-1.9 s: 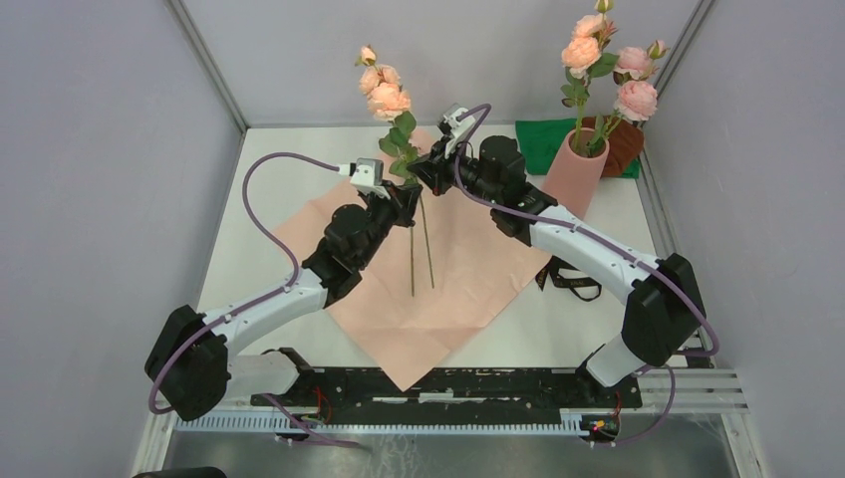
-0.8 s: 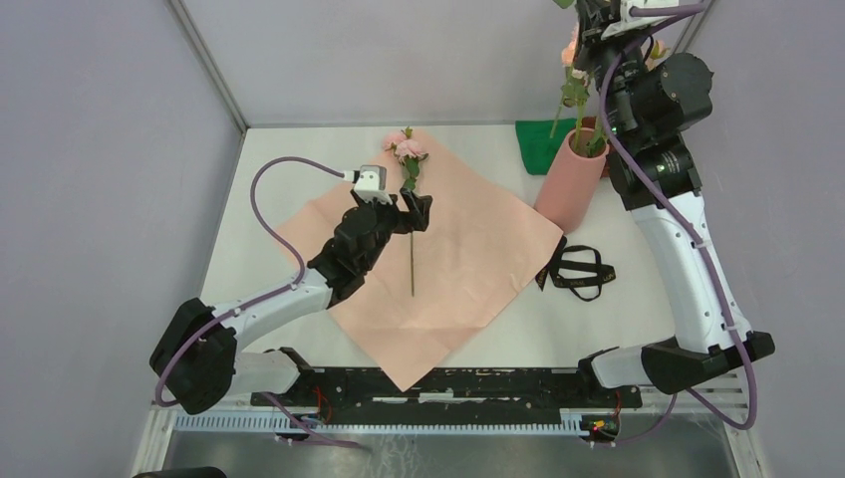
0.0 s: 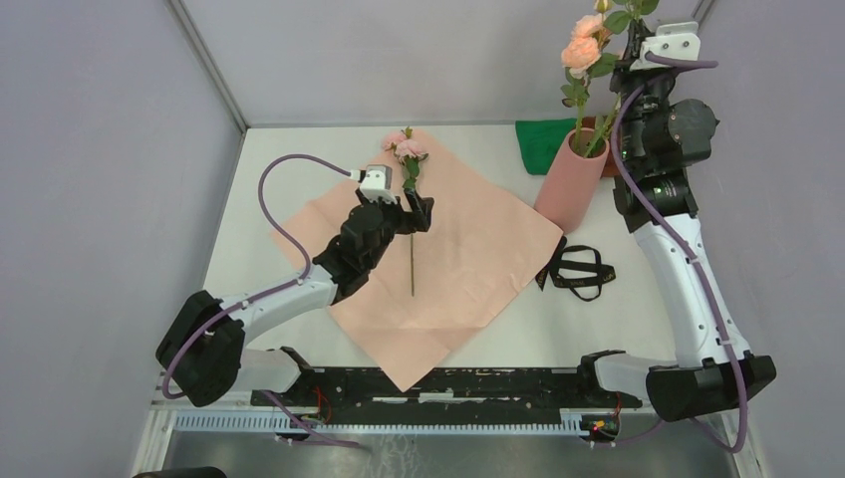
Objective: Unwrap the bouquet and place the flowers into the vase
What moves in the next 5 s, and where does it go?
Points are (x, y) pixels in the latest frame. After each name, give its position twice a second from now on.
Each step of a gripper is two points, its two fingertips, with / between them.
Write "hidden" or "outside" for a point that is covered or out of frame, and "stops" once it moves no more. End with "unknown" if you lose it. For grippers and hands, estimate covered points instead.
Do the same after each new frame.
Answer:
peach rose stem: (626, 33) (615, 30) (613, 27) (610, 24) (603, 29) (589, 57) (575, 86) (565, 109) stops
robot's left gripper: (401, 197)/(432, 199) (403, 197)/(434, 198) (403, 198)/(434, 200) (403, 198)/(434, 200) (403, 198)/(434, 199) (404, 199)/(435, 200) (406, 204)/(436, 205) (406, 202)/(437, 200) (392, 200)/(415, 195) (405, 230)/(416, 229) (415, 228)/(415, 228)
robot's right gripper: (634, 22)/(634, 22) (624, 6)/(624, 6) (625, 4)/(625, 4) outside (613, 5)/(613, 5) (610, 13)/(610, 13) (580, 99)/(580, 99) (562, 110)/(606, 101) (575, 118)/(624, 107) (566, 129)/(612, 118) (563, 131)/(608, 118)

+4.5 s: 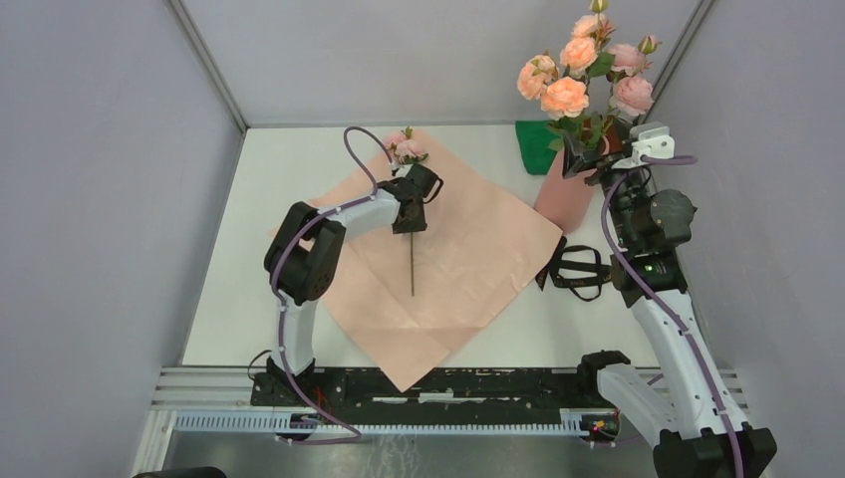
pink rose stem: (409, 189) (410, 190) (416, 170) (425, 150) (433, 139) (442, 129) (442, 129) (414, 127) (428, 98) (547, 61) (584, 44)
robot's left gripper: (405, 231)/(416, 230) (415, 228)/(415, 228) (417, 208)/(417, 208) (423, 204)/(423, 204) (427, 195)/(427, 195) (442, 195)/(442, 195) (442, 193)/(442, 193) (442, 196)/(442, 196) (405, 204)/(442, 201) (397, 212)/(431, 205) (403, 212)/(436, 206)
robot's right gripper: (566, 130)/(612, 118) (562, 131)/(607, 118) (549, 142)/(592, 122) (490, 156)/(519, 133) (447, 168)/(472, 143) (431, 172)/(453, 149) (433, 164)/(441, 156) (429, 165)/(429, 165) (448, 138)/(448, 138) (547, 91)/(547, 91) (595, 61)/(595, 61)

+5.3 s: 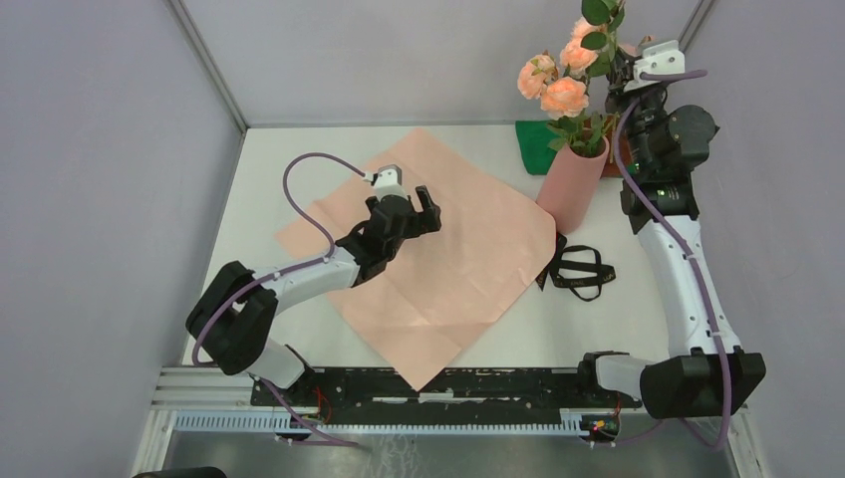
pink rose stem: (606, 33) (615, 29) (596, 71) (604, 84) (600, 94) (593, 101) stops
robot's right gripper: (612, 48)/(612, 48) (618, 28)/(618, 28) (588, 108)/(588, 108) (591, 109)/(591, 109) (570, 155)/(595, 148) (568, 151)/(596, 143) (574, 140)/(621, 125) (552, 156)/(592, 135) (517, 168)/(552, 146) (508, 172)/(541, 151) (504, 173)/(537, 152)

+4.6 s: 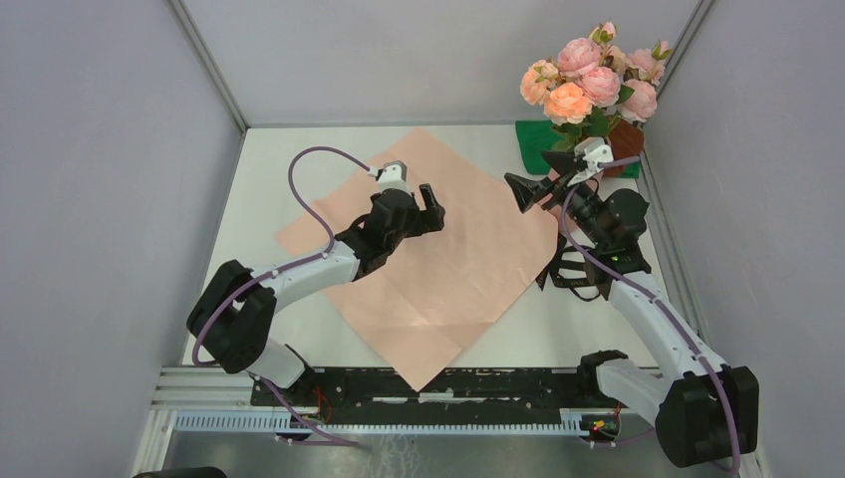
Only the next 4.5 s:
robot's right gripper: (506, 173)/(539, 152) (504, 173)/(536, 152) (503, 173)/(535, 152) (481, 176)/(513, 152) (483, 177)/(515, 154) (482, 178)/(515, 155) (481, 179)/(513, 157) (475, 182)/(505, 158) (477, 168)/(510, 148) (481, 169)/(516, 150)

